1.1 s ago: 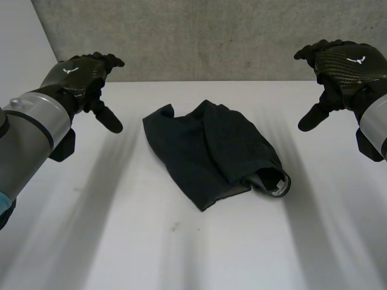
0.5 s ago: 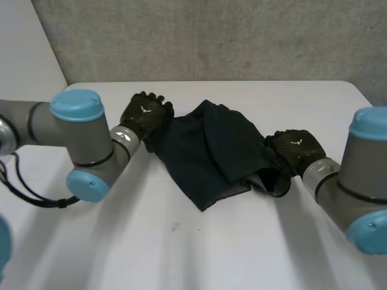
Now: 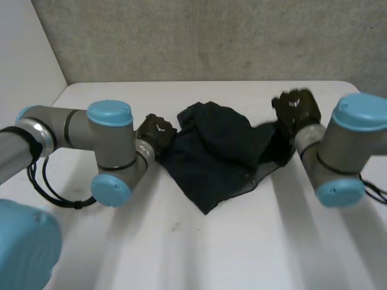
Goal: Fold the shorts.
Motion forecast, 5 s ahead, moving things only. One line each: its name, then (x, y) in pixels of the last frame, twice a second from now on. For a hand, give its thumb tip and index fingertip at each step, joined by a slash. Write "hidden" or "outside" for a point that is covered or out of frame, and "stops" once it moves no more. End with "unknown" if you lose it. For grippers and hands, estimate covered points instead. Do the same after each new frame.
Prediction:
dark shorts: (219, 153) (224, 158) (223, 157) (222, 156) (219, 157) (208, 168) (197, 179) (188, 88) (187, 117) (197, 207) (203, 175)
left robot hand: (162, 152)/(174, 137) (169, 174)/(184, 123) (158, 177)/(175, 135) (148, 180)/(166, 147) (138, 180)/(156, 155) (131, 170)/(144, 151) (123, 159)/(131, 146) (117, 63)/(124, 48) (109, 121)/(116, 105) (102, 243)/(109, 227) (139, 140)/(148, 129)
right robot hand: (282, 129)/(275, 106) (284, 108)/(273, 74) (279, 143)/(268, 111) (274, 178)/(262, 148) (270, 201)/(258, 175) (273, 178)/(263, 158) (276, 155)/(267, 142) (282, 63)/(274, 45) (285, 119)/(275, 101) (290, 233)/(280, 217) (279, 147)/(270, 136)

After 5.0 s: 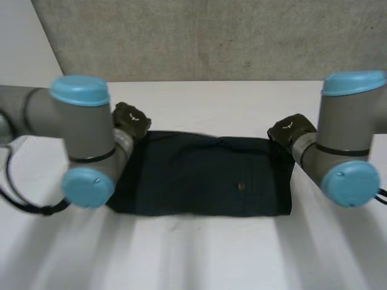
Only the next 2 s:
left robot hand: (139, 140)/(148, 129) (149, 139)/(163, 112) (140, 145)/(155, 109) (131, 150)/(146, 105) (122, 156)/(138, 101)
right robot hand: (279, 147)/(270, 136) (275, 133)/(268, 85) (276, 159)/(268, 113) (278, 185)/(268, 142) (279, 211)/(268, 171)

